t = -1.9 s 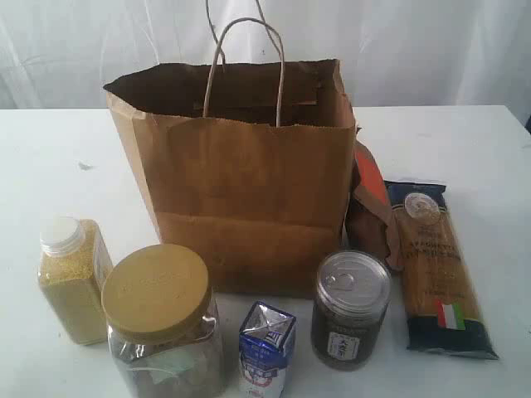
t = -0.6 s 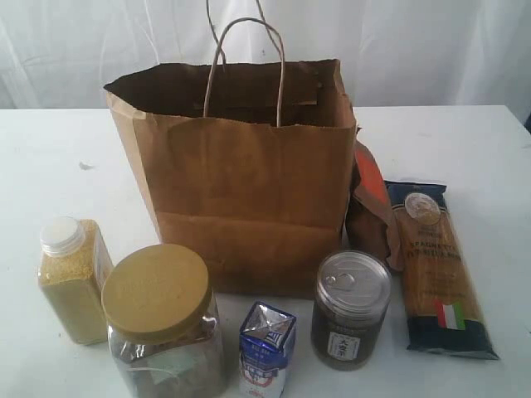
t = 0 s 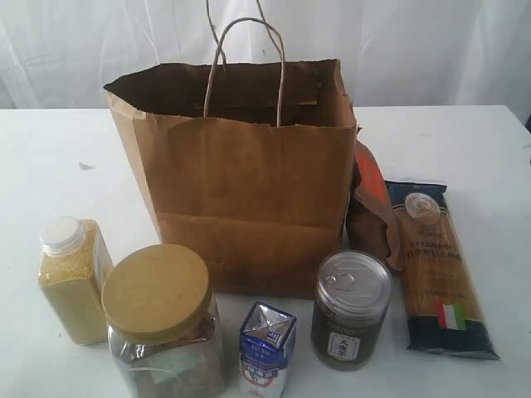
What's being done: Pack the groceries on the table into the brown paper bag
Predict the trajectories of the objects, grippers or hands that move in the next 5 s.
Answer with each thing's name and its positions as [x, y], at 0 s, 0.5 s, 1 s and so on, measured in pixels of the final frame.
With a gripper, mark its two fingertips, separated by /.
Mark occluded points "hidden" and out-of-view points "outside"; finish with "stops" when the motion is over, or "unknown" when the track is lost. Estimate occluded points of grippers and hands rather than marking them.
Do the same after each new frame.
dark tea can with silver lid: [350, 310] [350, 310] [350, 310] [350, 310] [350, 310] [360, 302] [379, 199] [374, 24] [344, 21] [305, 65] [296, 122]
black robot gripper: outside [516, 355]/[488, 286] [425, 304]/[381, 275] [378, 293]/[339, 273] [362, 309]/[339, 278] [368, 308]/[348, 269] [386, 219]/[351, 187] [368, 19]/[350, 2] [339, 11]/[327, 0] [306, 44]/[287, 27] [293, 108]/[284, 80]

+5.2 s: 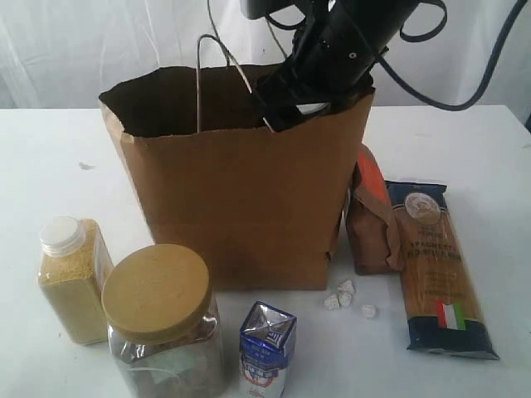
black robot gripper: [290, 135]/[286, 103] [290, 136]/[286, 104] [290, 136]/[286, 104] [288, 135]/[279, 99] [305, 90]/[296, 62] [323, 73]/[307, 52] [321, 213]/[266, 177] [319, 352]/[224, 303] [156, 322]/[124, 269] [134, 330]/[149, 269] [130, 324]/[171, 256]

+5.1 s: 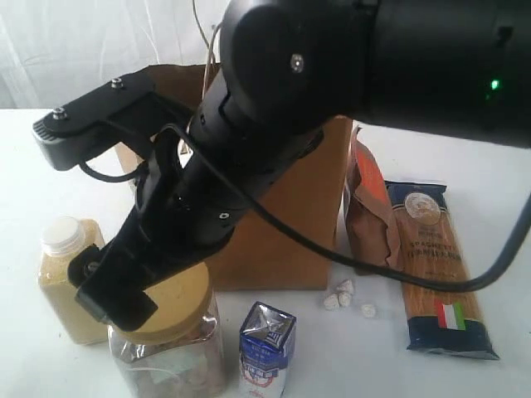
clear jar with gold lid: [164, 328] [164, 328] [163, 328] [157, 305] [148, 206] [140, 108] [135, 20] [142, 7] [166, 31] [190, 73] [196, 112]
black robot gripper: [129, 323]/[176, 253] [124, 318]/[192, 259] [125, 329]/[197, 268] [118, 328]/[193, 265] outside outside outside outside outside outside [146, 76]/[229, 33]

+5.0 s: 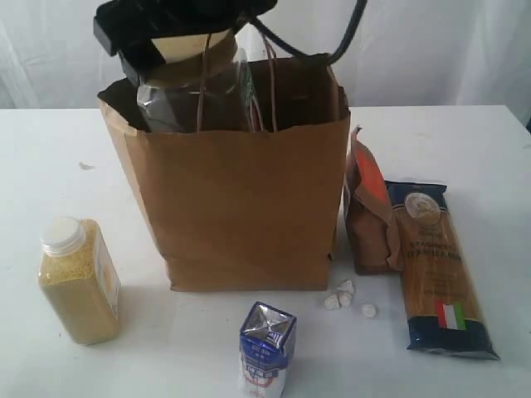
clear jar with gold lid: [196, 112] [206, 138] [216, 163] [215, 179] [218, 199] hidden hidden hidden hidden hidden hidden
black robot gripper: [146, 76]/[229, 33] [159, 102]/[240, 68] [173, 129]/[251, 104] [170, 149]/[255, 122] [173, 176]/[264, 149] [171, 158]/[264, 133] [170, 134]/[263, 109] [166, 97]/[265, 74] [163, 66]/[265, 46] outside outside

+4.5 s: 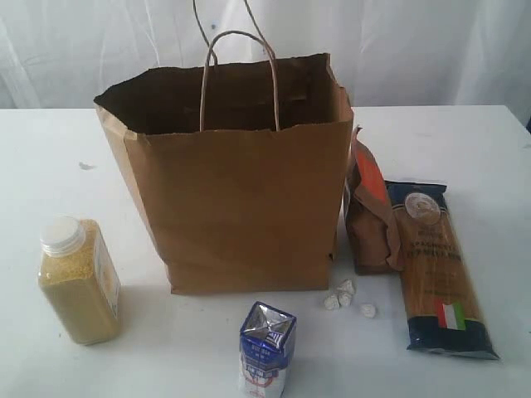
black robot gripper: outside outside outside outside [1, 241]/[111, 192] [12, 271]/[132, 222] [26, 293]/[130, 244] [34, 292]/[122, 248] [32, 280]/[121, 236] [28, 267]/[123, 221] [51, 239]/[102, 206]

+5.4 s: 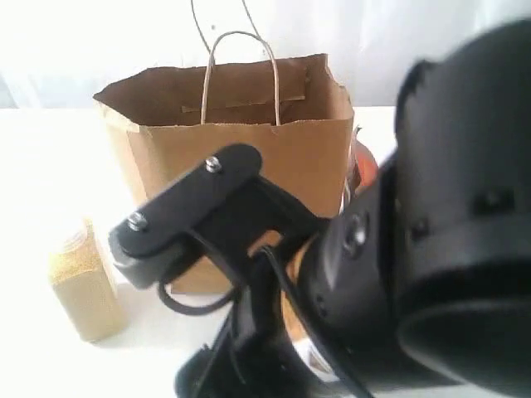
blue and white milk carton: hidden hidden [266, 352] [266, 352] [266, 352] [267, 335] [309, 221] [356, 65] [335, 37] [310, 71] [302, 97]
black robot gripper: [257, 396]/[195, 386] [265, 396]/[222, 357] [277, 396]/[242, 358] [272, 393]/[261, 347] [265, 396]/[248, 360] [265, 392]/[260, 344] [311, 271]/[306, 227] [356, 85]/[351, 61] [323, 39]/[340, 21] [298, 74]/[318, 53] [292, 102]/[312, 79]

